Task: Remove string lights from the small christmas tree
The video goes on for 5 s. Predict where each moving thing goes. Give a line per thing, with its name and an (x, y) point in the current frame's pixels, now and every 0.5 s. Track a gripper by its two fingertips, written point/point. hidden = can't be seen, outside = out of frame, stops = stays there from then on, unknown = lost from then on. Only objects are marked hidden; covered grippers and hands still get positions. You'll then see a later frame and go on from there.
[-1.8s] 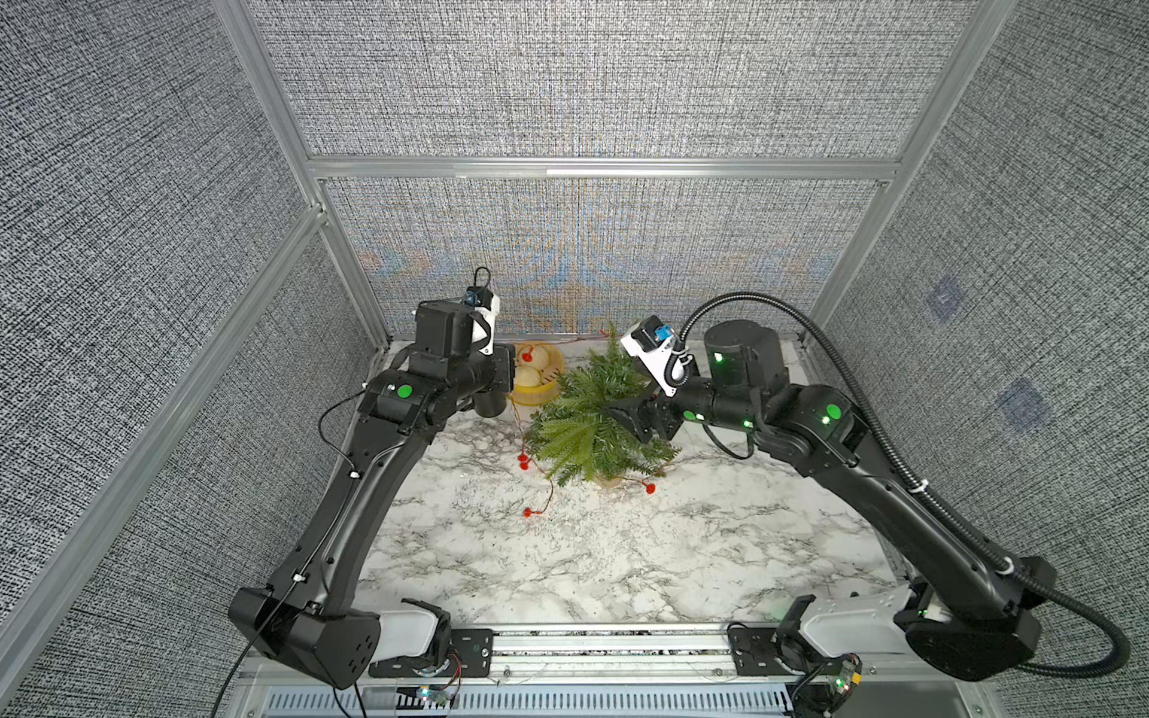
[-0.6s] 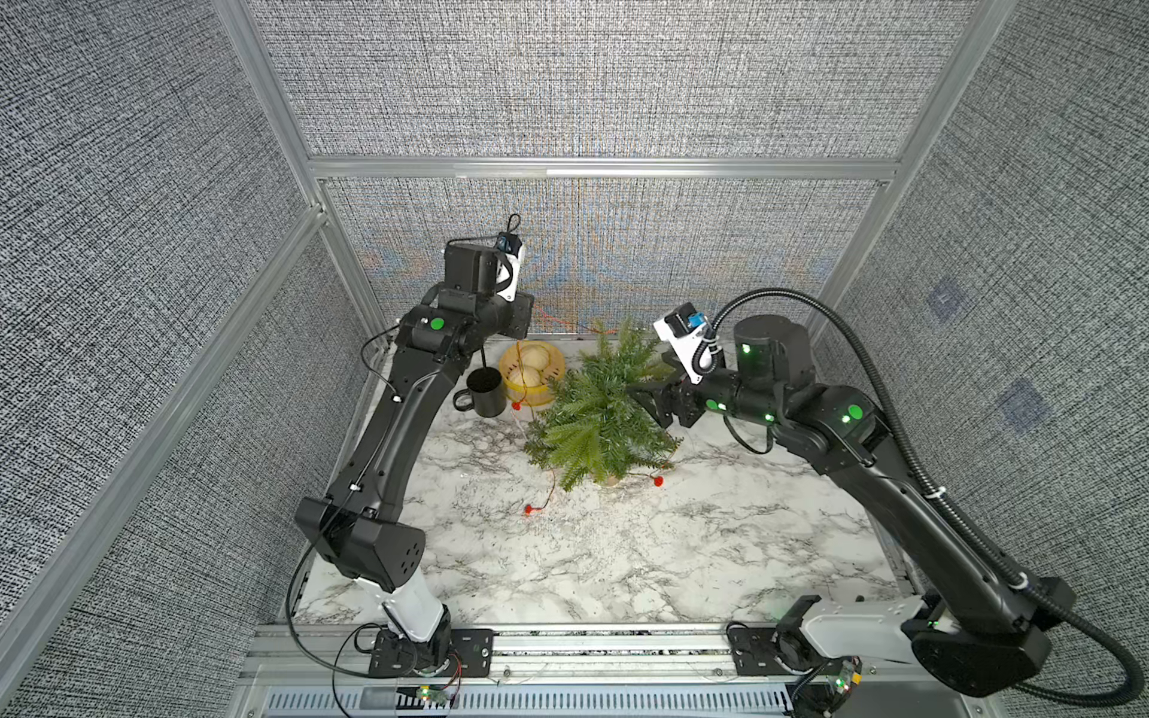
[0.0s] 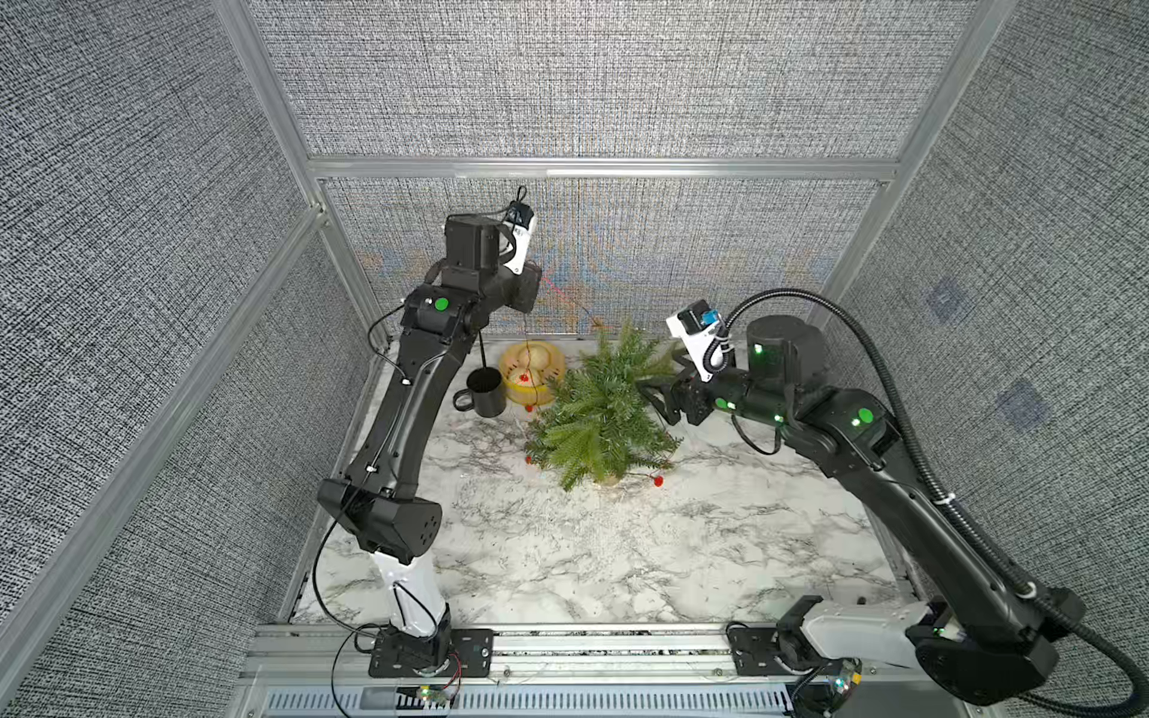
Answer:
red string lights: (551, 384) (560, 378) (568, 373) (572, 370) (580, 361) (590, 354) (594, 354) (600, 356) (604, 357) (611, 357) (618, 356)
robot's left gripper: (528, 269)/(529, 270) (538, 256)/(539, 257) (548, 273)/(549, 273) (546, 268)/(548, 269) (566, 245)/(567, 245) (577, 235)/(578, 235) (585, 230)/(586, 231) (597, 235)/(598, 236) stops
robot's right gripper: (638, 384)/(672, 356) (643, 376)/(678, 351) (649, 370)/(683, 348) (649, 370)/(684, 348) (651, 371)/(685, 350) (652, 363)/(686, 344) (645, 307)/(676, 292) (619, 283)/(644, 269) (612, 276)/(632, 266) (616, 269)/(629, 263) (623, 263)/(627, 261)

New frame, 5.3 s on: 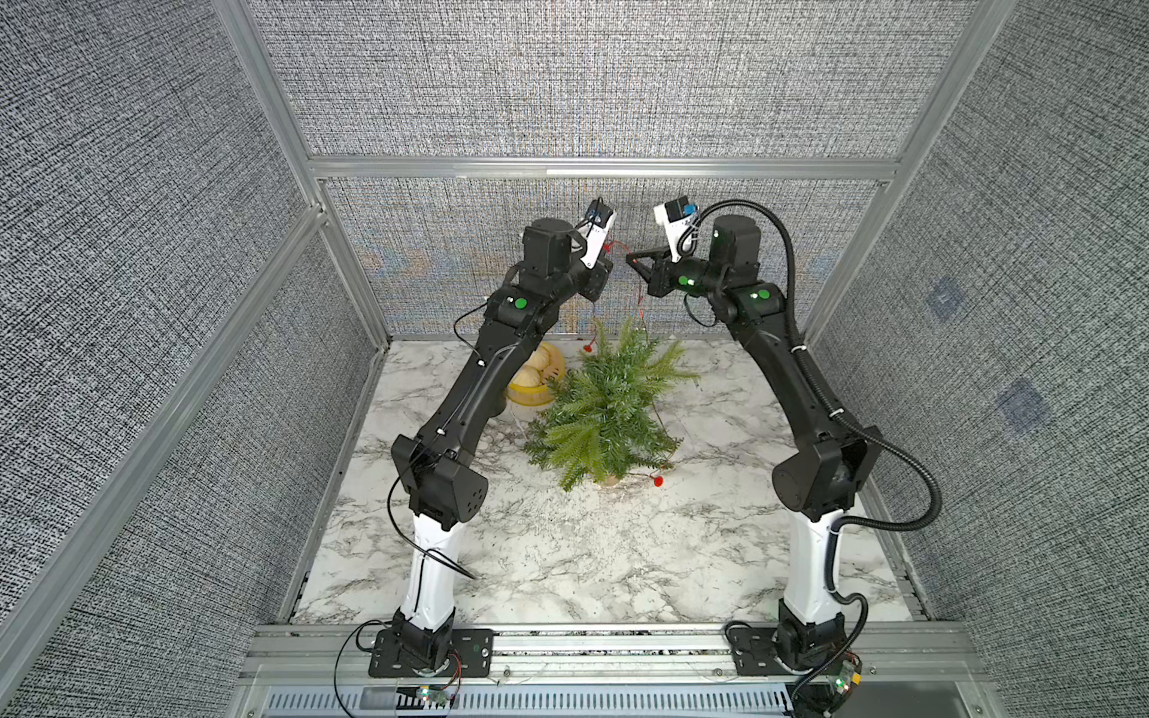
red string lights: (623, 355) (634, 355) (644, 358) (648, 357) (671, 360) (678, 361) (689, 364) (712, 377) (720, 384) (725, 392) (726, 411)
robot's left gripper: (603, 251)/(604, 251) (608, 256)/(614, 260) (601, 258)/(627, 274) (577, 260)/(615, 283) (543, 296)/(584, 316) (515, 333)/(558, 347) (496, 388)/(539, 396) (490, 397)/(534, 404) (489, 407)/(533, 413) (487, 414)/(530, 418) (487, 422)/(529, 426)
robot's right gripper: (627, 257)/(629, 257) (634, 251)/(635, 251) (642, 248)/(644, 248) (659, 249)/(661, 248) (683, 258)/(684, 257) (698, 249)/(700, 249) (721, 242)/(723, 242) (773, 244)/(775, 244) (786, 243)/(788, 243) (792, 260)/(794, 260) (800, 291)/(802, 291)

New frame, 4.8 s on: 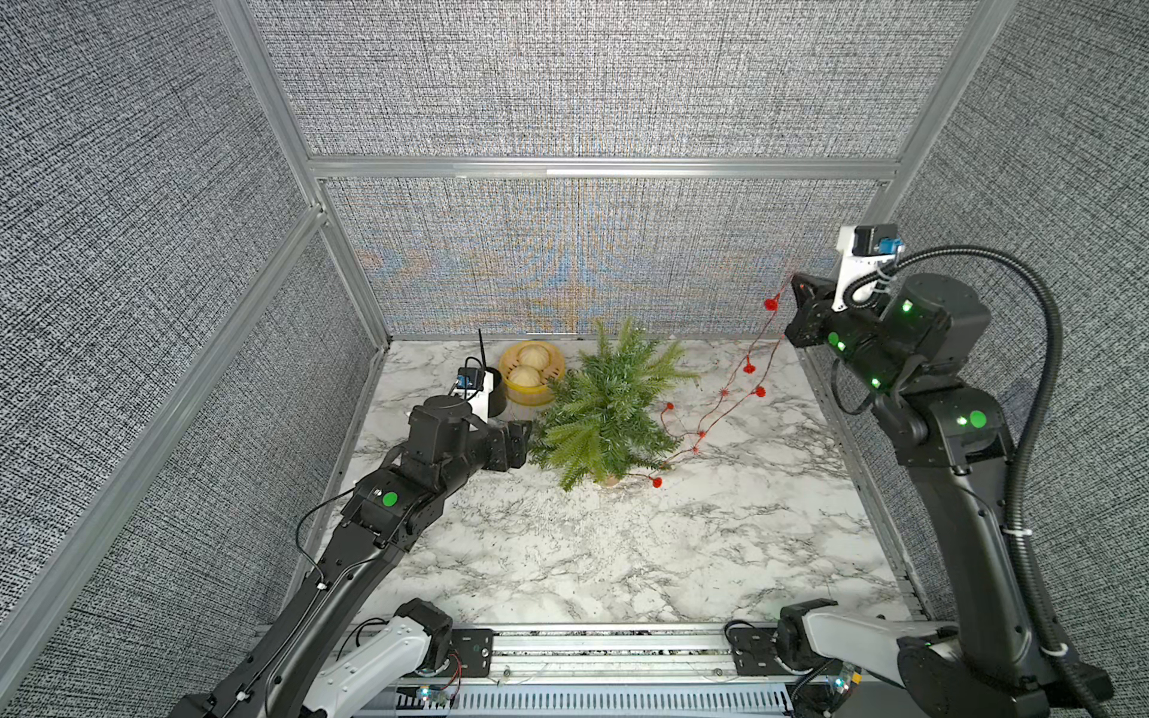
red string lights: (725, 398) (727, 430) (716, 453) (703, 465) stops
robot's left gripper: (487, 421)/(529, 425) (488, 425)/(530, 429) (490, 430)/(532, 434) (492, 433)/(533, 436) (493, 433)/(534, 437) (492, 434)/(533, 439) (491, 437)/(532, 441) (491, 436)/(532, 440) (490, 438)/(531, 442) (500, 448)/(537, 450) (502, 449)/(538, 452)
robot's right gripper: (795, 277)/(797, 277) (803, 324)/(804, 324) (768, 388)/(770, 388) (744, 431)/(746, 432) (738, 426)/(762, 435) (723, 449)/(745, 468) (694, 461)/(701, 491) (674, 456)/(678, 477) (679, 452)/(679, 454) (685, 446)/(685, 447) (681, 422)/(681, 423)

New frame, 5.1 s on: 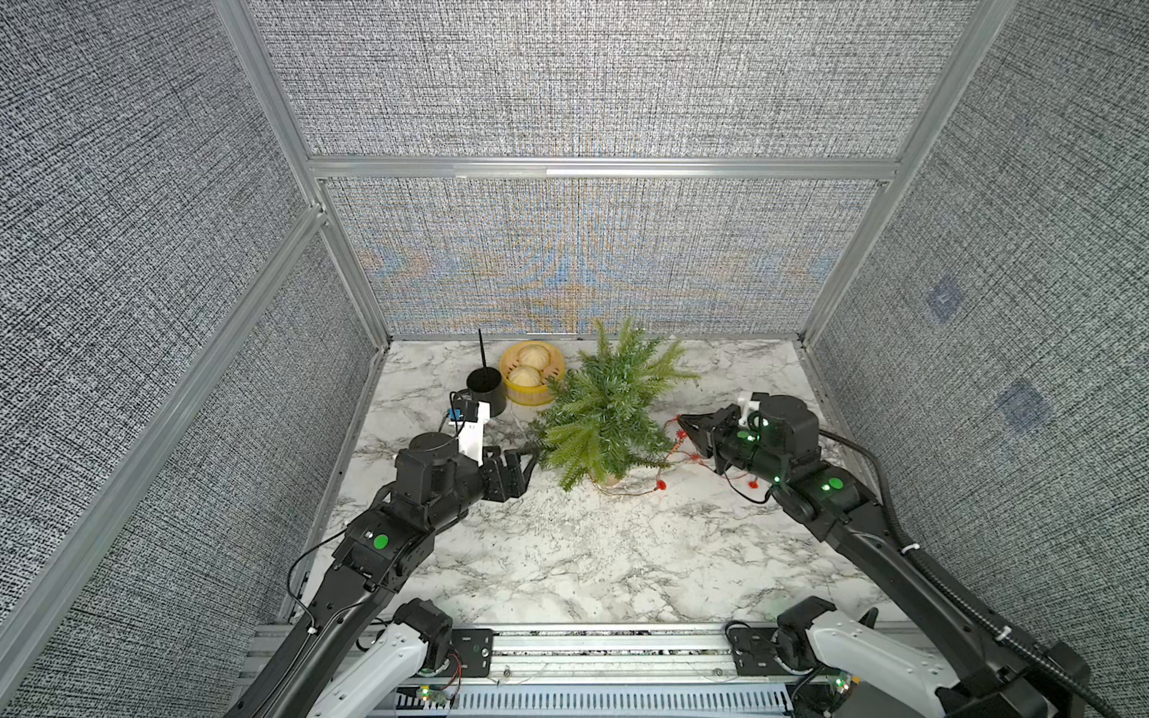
red string lights: (695, 463) (692, 463) (695, 464) (701, 466) (707, 468) (716, 471) (725, 466) (734, 456) (726, 455) (716, 462) (713, 463)
robot's left gripper: (502, 450)/(537, 452) (501, 458)/(536, 461) (496, 470)/(531, 472) (497, 461)/(533, 464) (496, 456)/(533, 458) (495, 455)/(532, 458) (495, 454)/(534, 458) (495, 449)/(534, 453) (484, 441)/(524, 441) (481, 436)/(521, 435) (486, 428)/(525, 426)
robot's right gripper: (679, 418)/(679, 419) (675, 420)/(675, 422) (665, 431)/(665, 432) (690, 446)/(691, 447) (740, 461)/(741, 462) (771, 434)/(773, 434) (797, 392)/(799, 392) (801, 358)/(802, 359) (752, 379)/(753, 379) (699, 439)/(701, 440) (718, 468)/(719, 468)

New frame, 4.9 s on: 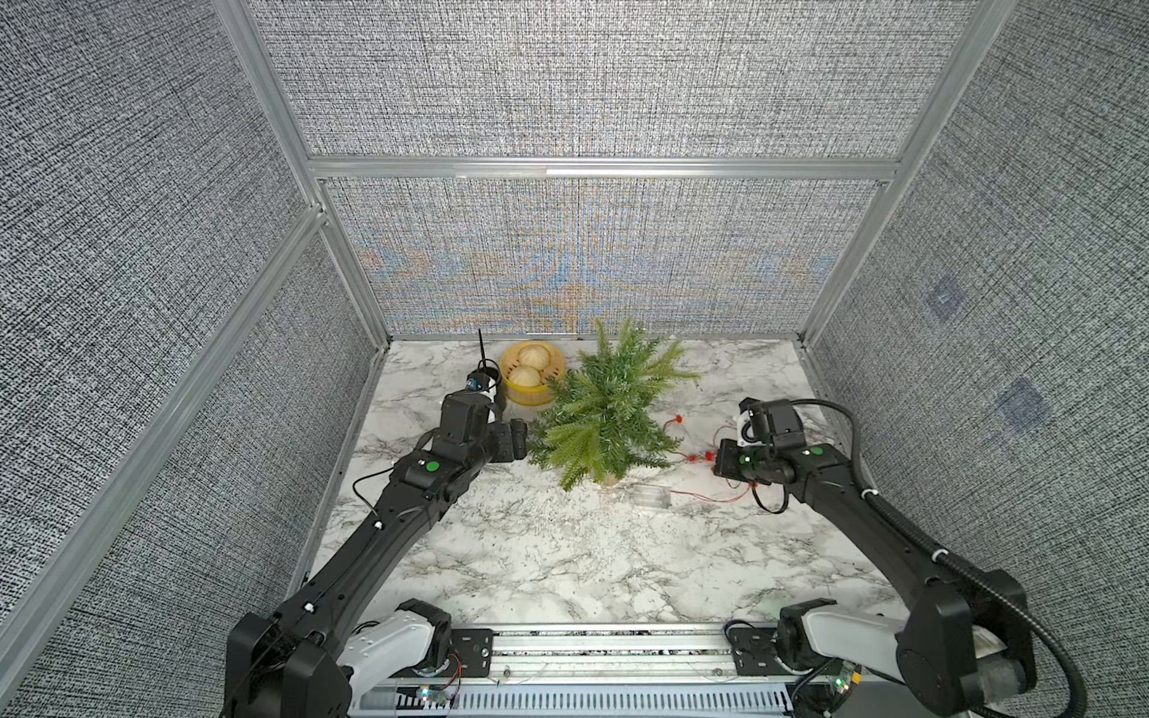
robot's left gripper: (486, 429)/(525, 428) (485, 426)/(523, 424) (483, 426)/(521, 423) (481, 425)/(519, 422) (478, 423)/(516, 419) (466, 430)/(507, 424) (416, 426)/(463, 418) (405, 452)/(453, 445) (415, 440)/(460, 435) (424, 433)/(468, 431) (425, 433)/(469, 431)
robot's right gripper: (716, 461)/(718, 461) (704, 465)/(706, 466) (694, 445)/(722, 450) (733, 430)/(773, 432) (737, 442)/(772, 444) (723, 431)/(767, 432) stops

